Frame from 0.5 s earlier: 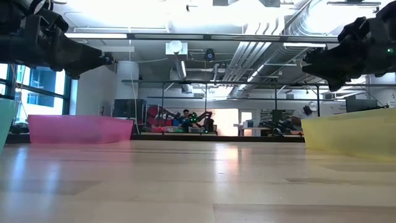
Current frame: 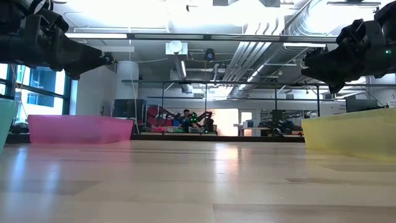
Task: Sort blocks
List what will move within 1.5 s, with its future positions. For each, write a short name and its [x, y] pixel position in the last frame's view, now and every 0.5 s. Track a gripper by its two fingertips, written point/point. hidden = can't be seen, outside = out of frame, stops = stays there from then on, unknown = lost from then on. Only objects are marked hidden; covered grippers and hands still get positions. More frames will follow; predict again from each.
robot's left gripper: [107, 62]/[102, 55] [107, 62]/[102, 55] [104, 59]/[98, 51] [103, 58]/[96, 50]

